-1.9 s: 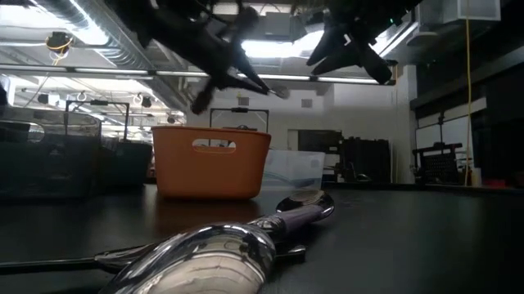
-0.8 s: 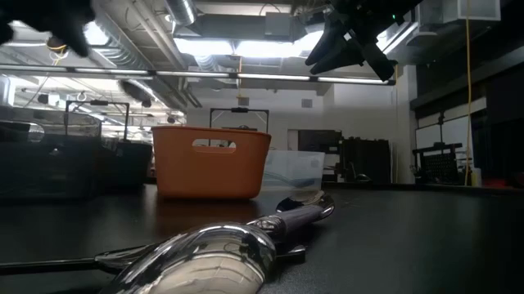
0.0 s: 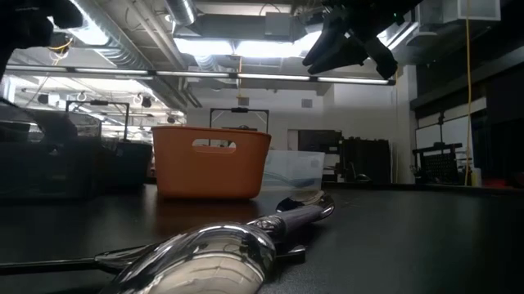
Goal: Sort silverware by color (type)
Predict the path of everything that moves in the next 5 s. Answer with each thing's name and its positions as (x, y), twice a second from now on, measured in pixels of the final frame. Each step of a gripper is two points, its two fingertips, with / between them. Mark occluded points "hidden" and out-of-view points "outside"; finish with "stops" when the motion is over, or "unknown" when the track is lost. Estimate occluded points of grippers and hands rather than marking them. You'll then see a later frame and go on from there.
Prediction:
robot's left gripper: outside outside outside (4, 88)/(9, 86) (139, 19)/(141, 15) outside outside outside (204, 14)/outside (209, 63)/(181, 17) (290, 111)/(308, 87)
robot's right gripper: (309, 72)/(304, 65) (308, 72)/(304, 65) (308, 71)/(304, 65) (308, 72)/(304, 65) (308, 72)/(304, 65) (308, 71)/(304, 65) (307, 71)/(304, 65) (326, 26)/(318, 36) outside outside/(349, 5) outside/(347, 7)

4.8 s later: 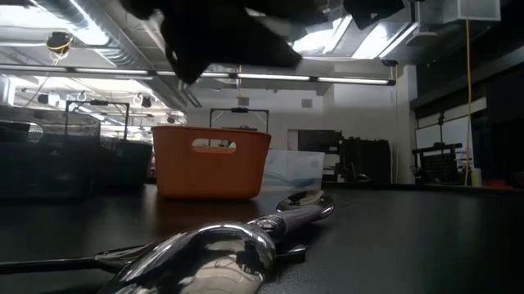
silver spoon: (231, 229) (229, 228) (228, 227) (226, 226) (219, 222) (228, 215) (230, 204) (233, 170) (208, 125) (142, 86) (77, 46)
purple-handled spoon: (223, 250) (229, 250) (235, 250) (241, 250) (234, 252) (234, 252) (232, 246) (221, 244) (213, 255) stops
robot's left gripper: (299, 58)/(309, 17) (269, 170)/(285, 160) (264, 177)/(279, 169) (254, 221)/(266, 226) (253, 219)/(261, 224) (254, 221)/(255, 222) (258, 219)/(258, 220) (259, 162)/(259, 162) (240, 137)/(240, 137) (186, 52)/(186, 52) (90, 47)/(90, 47)

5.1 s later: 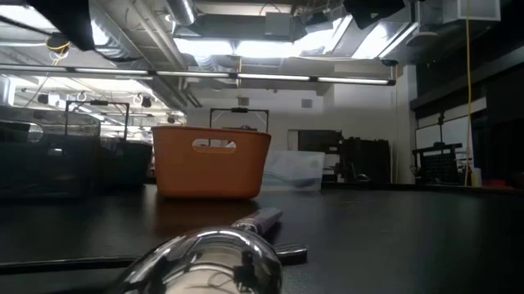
robot's left gripper: (88, 50)/(89, 50) (65, 118)/(65, 118) (38, 143)/(43, 143) (37, 144)/(46, 144) (38, 144)/(45, 144) (48, 128)/(54, 129) (72, 78)/(77, 77) (95, 63)/(99, 60) (95, 62)/(100, 60) stops
robot's right gripper: outside/(347, 6) outside/(348, 6) outside/(348, 6) outside/(347, 6) outside/(347, 6) outside outside outside (317, 101)/(231, 104) (301, 163)/(216, 153) (301, 178)/(216, 166)

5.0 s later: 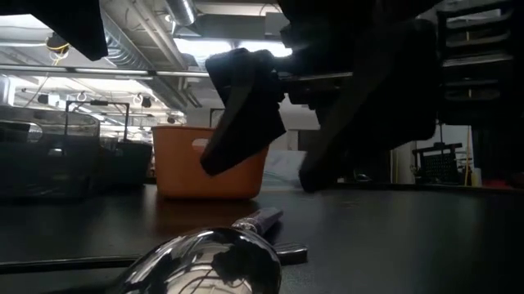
purple-handled spoon: (215, 256) (215, 256) (214, 253) (205, 251) (185, 248) (170, 242) (139, 196) (124, 138) (116, 70) (166, 107) (225, 163)
long silver utensil: (135, 261) (135, 261) (134, 249) (132, 244) (131, 247) (129, 246) (123, 248) stops
robot's left gripper: (99, 61)/(104, 59) (100, 61)/(105, 58) (100, 61)/(105, 58) (100, 61)/(105, 58) (100, 61)/(105, 58) (100, 61)/(105, 58) (98, 61)/(102, 59) (79, 52)/(84, 49) (61, 16)/(64, 10) outside outside
robot's right gripper: (301, 178)/(216, 166) (298, 215)/(215, 196) (281, 237)/(229, 223) (288, 249)/(238, 235) (280, 251)/(257, 244) (272, 249)/(263, 247) (227, 200)/(219, 198) (167, 143)/(165, 142) (137, 76)/(137, 77) (169, 34)/(169, 35) (225, 89)/(225, 89)

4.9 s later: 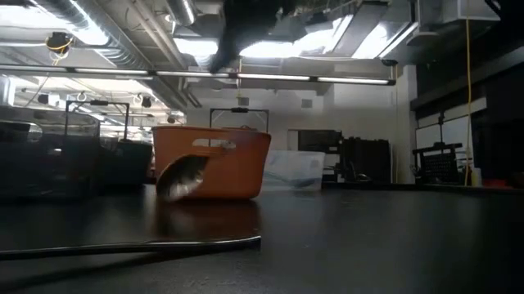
purple-handled spoon: (218, 158) (254, 183) (282, 203) (282, 203) (282, 202) (281, 201) (282, 202) (282, 203) (282, 203) (288, 179) (253, 103)
robot's right gripper: (211, 69)/(211, 69) (235, 104)/(235, 104) (246, 87)/(246, 87) (254, 133)/(261, 137) (267, 172)/(272, 170) (274, 208)/(281, 202) (266, 212)/(273, 207) (269, 212)/(271, 211) (277, 217)/(277, 216) (281, 185)/(281, 185) (252, 115)/(252, 116)

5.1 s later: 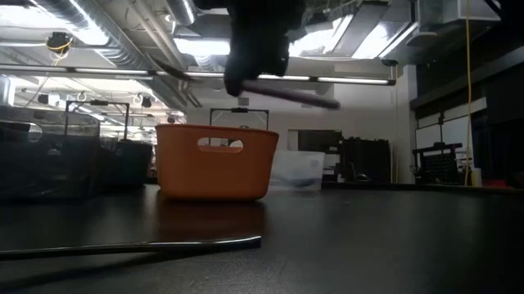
purple-handled spoon: (244, 85) (229, 102) (219, 127) (216, 144) hidden hidden hidden hidden hidden hidden hidden
robot's left gripper: outside outside outside outside outside outside outside outside outside (59, 20)/outside (58, 122)/(17, 79)
robot's right gripper: (237, 93)/(237, 94) (218, 103)/(218, 103) (215, 125)/(216, 125) (214, 145)/(214, 146) (211, 146)/(218, 149) (204, 138)/(213, 142) (241, 40)/(245, 47) outside outside (401, 28)/(395, 38) (402, 39)/(395, 49)

